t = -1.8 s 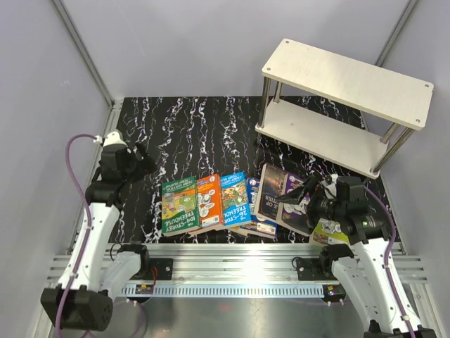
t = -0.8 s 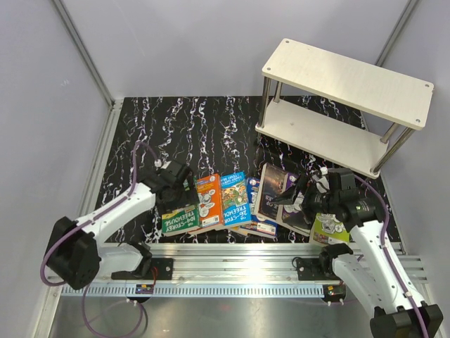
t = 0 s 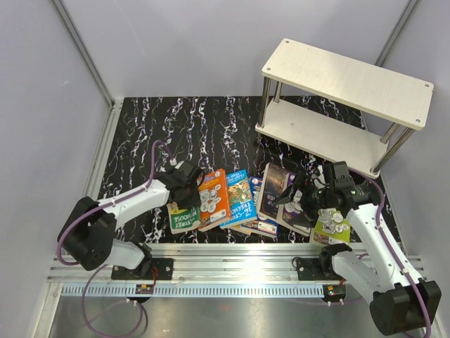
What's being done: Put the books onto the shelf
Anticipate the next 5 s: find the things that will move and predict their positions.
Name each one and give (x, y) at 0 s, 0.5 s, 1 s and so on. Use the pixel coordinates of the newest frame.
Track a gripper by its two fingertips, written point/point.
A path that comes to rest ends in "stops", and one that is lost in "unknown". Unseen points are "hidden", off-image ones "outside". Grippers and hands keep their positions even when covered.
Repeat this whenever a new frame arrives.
dark green book: (184, 206) (195, 192) (211, 177) (240, 159) (251, 150) (258, 139) (271, 106) (301, 34) (305, 53) (301, 60) (302, 60)
orange book: (212, 200) (209, 198) (206, 197) stops
robot's left gripper: (192, 209)/(198, 208) (193, 205)/(199, 204) (201, 178)/(207, 177) (225, 159)/(227, 157) (238, 155)/(237, 151) (244, 148)/(243, 144) (241, 145)/(246, 136) (200, 178)/(211, 170) (172, 194)/(183, 186) (163, 199)/(175, 190) (168, 197)/(185, 188)
robot's right gripper: (273, 203)/(288, 221) (273, 200)/(288, 218) (267, 171)/(272, 190) (266, 151)/(265, 171) (265, 145)/(260, 165) (269, 148)/(265, 155) (267, 121)/(267, 125) (308, 37)/(309, 42) (310, 55)/(311, 60) (310, 50)/(314, 70) (337, 60)/(347, 83)

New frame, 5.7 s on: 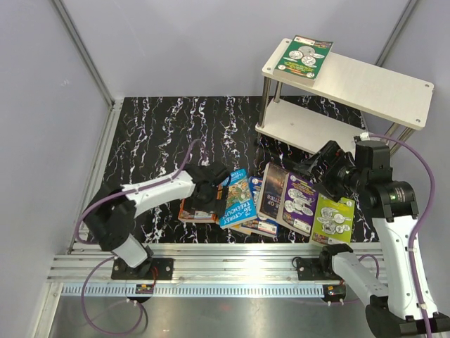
orange book: (201, 197) (198, 198) (202, 192) (228, 159) (250, 134) (254, 126) (258, 123) (267, 95) (298, 51) (310, 54) (313, 55)
robot's left gripper: (195, 213)/(218, 217) (198, 216)/(215, 220) (206, 217)/(209, 217) (211, 164)/(214, 164) (223, 155)/(223, 153) (223, 146)/(222, 143) (232, 143)/(230, 141) (232, 148)/(225, 137) (194, 163)/(191, 154) (186, 180)/(188, 170) (183, 186)/(186, 176)
robot's right gripper: (297, 167)/(313, 185) (298, 179)/(316, 197) (292, 177)/(310, 195) (274, 156)/(277, 175) (276, 132)/(273, 152) (278, 135)/(271, 154) (272, 132)/(265, 146) (267, 123)/(266, 126) (325, 24)/(324, 29) (324, 51)/(323, 57) (322, 54)/(322, 67)

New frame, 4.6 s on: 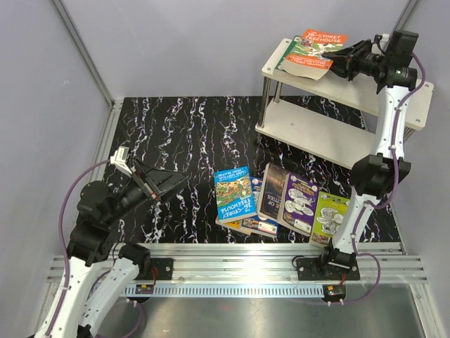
light blue book: (235, 195) (235, 195) (235, 195) (235, 195) (235, 195) (235, 195) (231, 195) (227, 196) (232, 198) (224, 196) (225, 187)
robot's left gripper: (185, 183)/(187, 173) (182, 187)/(186, 176) (180, 187)/(187, 176) (180, 190)/(192, 178) (198, 208)/(217, 199) (209, 199)/(227, 192) (211, 201)/(228, 194) (211, 205)/(228, 199) (225, 205)/(226, 204) (211, 202)/(213, 201) (213, 194)/(214, 193)
robot's right gripper: (322, 57)/(322, 62) (322, 52)/(322, 68) (328, 59)/(330, 78) (327, 76)/(333, 95) (250, 174)/(265, 188) (240, 173)/(256, 184) (236, 189)/(252, 198) (242, 201)/(242, 201) (230, 189)/(244, 198) (234, 181)/(252, 191) (234, 174)/(252, 184)

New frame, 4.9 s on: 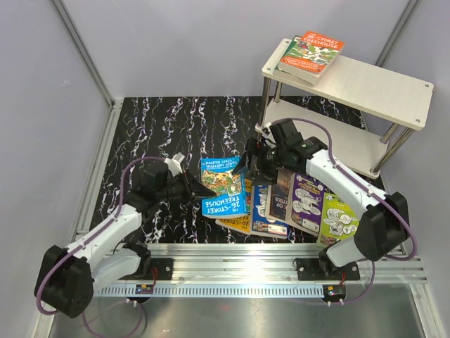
light blue book: (224, 187) (231, 188) (239, 192) (244, 192) (244, 190) (243, 185) (231, 172) (248, 153) (251, 139) (248, 127) (250, 120)
robot's left gripper: (213, 195)/(214, 194) (221, 197)/(223, 196) (181, 178)/(204, 172) (226, 191)/(251, 202) (246, 200)/(267, 212) (243, 202)/(248, 204) (212, 183)/(217, 183) (244, 167)/(247, 165) (242, 151)/(241, 148) (240, 145)/(238, 141) (242, 142)/(241, 135)
robot's right gripper: (234, 173)/(252, 183) (243, 180)/(244, 181) (251, 181)/(255, 182) (251, 181)/(256, 183) (253, 181)/(257, 183) (253, 180)/(258, 183) (268, 148)/(287, 165) (255, 148)/(265, 167) (258, 140)/(266, 159) (258, 135)/(262, 151) (262, 128)/(263, 132)

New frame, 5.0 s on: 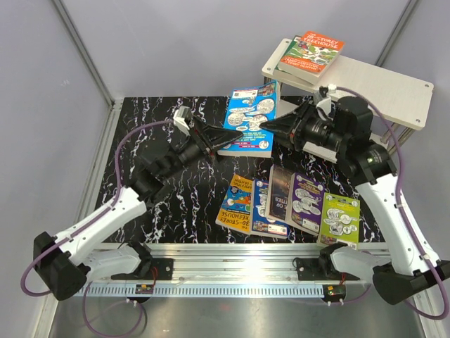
light blue book: (250, 120) (306, 56) (321, 42) (321, 45) (318, 50) (322, 52) (325, 54) (326, 54) (326, 54) (326, 54) (322, 52)
robot's left gripper: (242, 142)/(241, 132) (209, 164)/(209, 153) (193, 180)/(193, 169) (188, 183)/(191, 171) (189, 181)/(194, 169) (189, 182)/(195, 170) (189, 182)/(195, 171) (191, 183)/(198, 171) (191, 182)/(198, 170) stops
robot's right gripper: (262, 126)/(264, 129) (315, 60)/(316, 65) (330, 46)/(330, 51) (329, 48)/(329, 52) (328, 37)/(328, 62) (323, 56)/(327, 81) (325, 62)/(331, 85) (353, 70)/(354, 77) (357, 61)/(357, 63) (346, 59)/(346, 60) (336, 58)/(336, 59)

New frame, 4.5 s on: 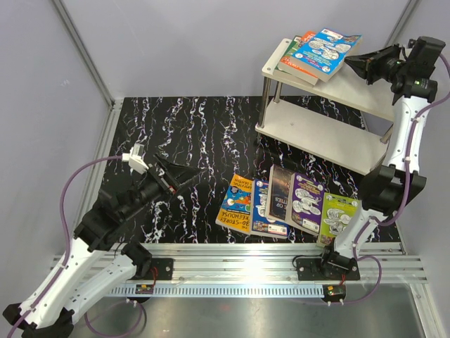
light blue book: (326, 54) (321, 51) (317, 49) stops
purple book: (305, 204) (305, 204) (305, 204) (305, 204) (306, 206) (312, 214) (318, 221) (267, 199) (245, 200) (240, 201) (240, 201)
lime green book: (339, 220) (339, 220) (339, 220) (339, 220) (340, 221) (348, 223) (355, 226) stops
robot's left gripper: (192, 181)/(200, 169) (191, 179)/(199, 168) (191, 178)/(200, 167) (210, 183)/(223, 172) (226, 214)/(244, 208) (221, 217)/(238, 211) (212, 219)/(229, 212) (214, 219)/(231, 211) (211, 215)/(229, 207) (210, 203)/(229, 199) (239, 198)/(261, 211)
robot's right gripper: (346, 59)/(346, 60) (336, 58)/(336, 59) (339, 67)/(340, 72) (317, 109)/(327, 131) (277, 190)/(295, 207) (280, 209)/(299, 219) (297, 230)/(297, 230) (248, 200)/(248, 200) (227, 198)/(252, 204) (252, 184)/(274, 196) (275, 181)/(296, 195)

